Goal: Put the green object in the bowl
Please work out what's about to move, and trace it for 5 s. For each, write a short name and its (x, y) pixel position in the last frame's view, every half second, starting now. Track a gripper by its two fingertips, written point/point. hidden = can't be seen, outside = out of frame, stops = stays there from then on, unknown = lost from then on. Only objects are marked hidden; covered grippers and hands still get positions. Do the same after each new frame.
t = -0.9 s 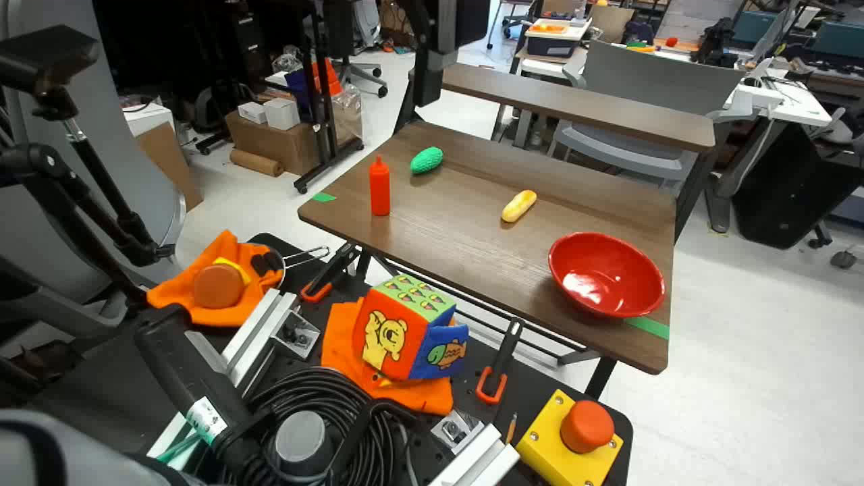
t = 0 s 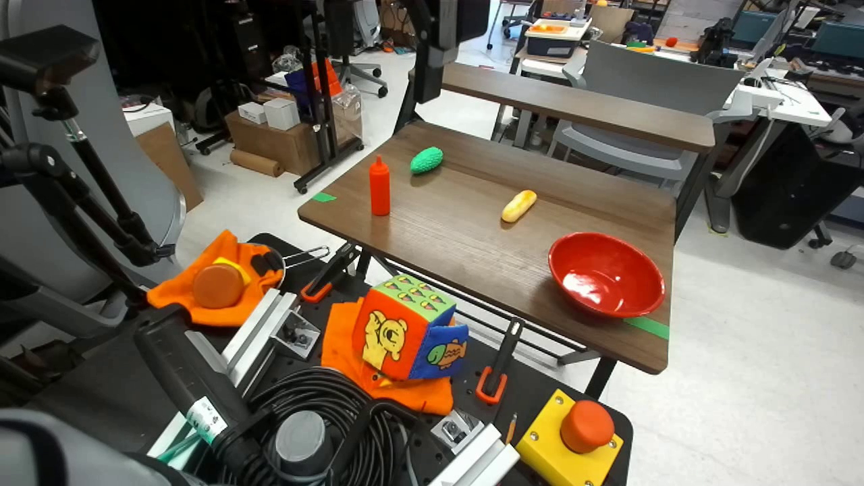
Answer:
green bumpy toy vegetable: (427, 159) (427, 159) (427, 159) (427, 159) (427, 159) (427, 159) (427, 159) (430, 160) (436, 127) (465, 75) (519, 67)
gripper: (427, 96)/(348, 56) (450, 55)/(385, 36) (462, 58)/(412, 51) (428, 89)/(393, 75) (427, 117)/(399, 107) (447, 144)/(420, 137) (437, 161)/(411, 157) (433, 170)/(419, 170) (433, 143)/(419, 144) (473, 74)/(455, 76) (534, 74)/(511, 74)

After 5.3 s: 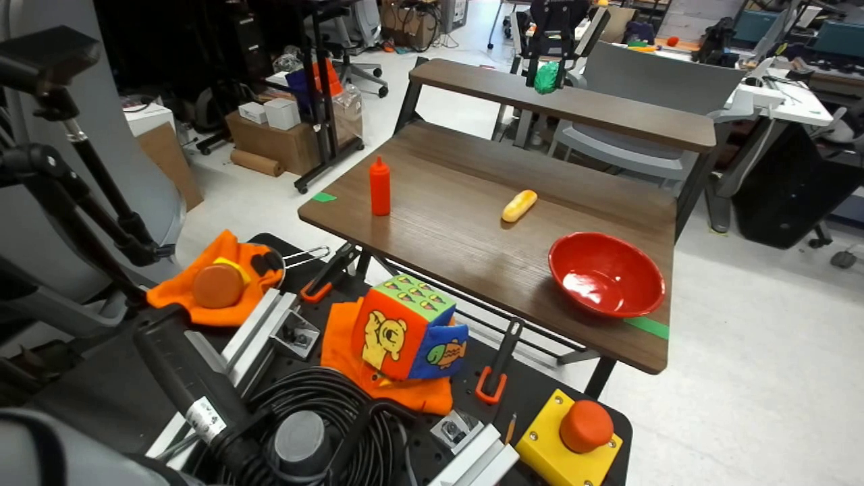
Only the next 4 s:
green bumpy toy vegetable: (547, 77) (576, 155) (605, 231) (628, 294) (643, 275) (629, 235) (600, 234) (589, 258) (582, 273)
gripper: (558, 89)/(532, 88) (596, 138)/(566, 134) (618, 262)/(584, 249) (640, 357)/(605, 337) (667, 296)/(628, 278) (639, 247)/(606, 235) (608, 253)/(579, 244) (625, 248)/(576, 234) (635, 214)/(571, 193)

